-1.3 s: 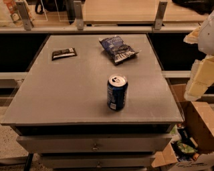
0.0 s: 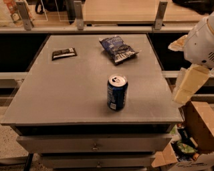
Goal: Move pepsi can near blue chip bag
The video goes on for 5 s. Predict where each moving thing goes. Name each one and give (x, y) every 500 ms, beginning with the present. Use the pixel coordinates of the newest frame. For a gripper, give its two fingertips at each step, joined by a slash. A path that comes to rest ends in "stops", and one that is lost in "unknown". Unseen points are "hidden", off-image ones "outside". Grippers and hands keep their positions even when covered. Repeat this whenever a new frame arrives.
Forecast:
blue Pepsi can: (117, 93) (117, 93) (117, 93) (117, 93) (117, 93) (117, 93) (117, 93) (117, 93) (112, 98) (111, 99) (112, 95)
white gripper with yellow fingers: (169, 47)/(175, 105) (167, 48)/(173, 105) (160, 51)/(167, 108) (152, 57)/(155, 112) (144, 61)/(145, 113) (136, 63)/(136, 114) (126, 67)/(127, 117) (117, 72)/(118, 118) (109, 82)/(108, 107) (108, 83)/(107, 106) (108, 78)/(107, 100)

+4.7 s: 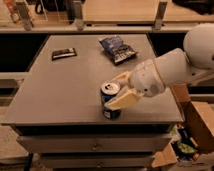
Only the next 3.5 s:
blue Pepsi can: (111, 100) (112, 92) (113, 84) (119, 65) (126, 51) (129, 54) (130, 56) (130, 57)
white gripper with yellow fingers: (107, 83)/(106, 106) (109, 76)/(108, 98) (110, 68)/(109, 90) (116, 51)/(114, 70) (123, 37)/(121, 54) (128, 41)/(125, 56) (130, 44)/(126, 59) (130, 45)/(126, 60)

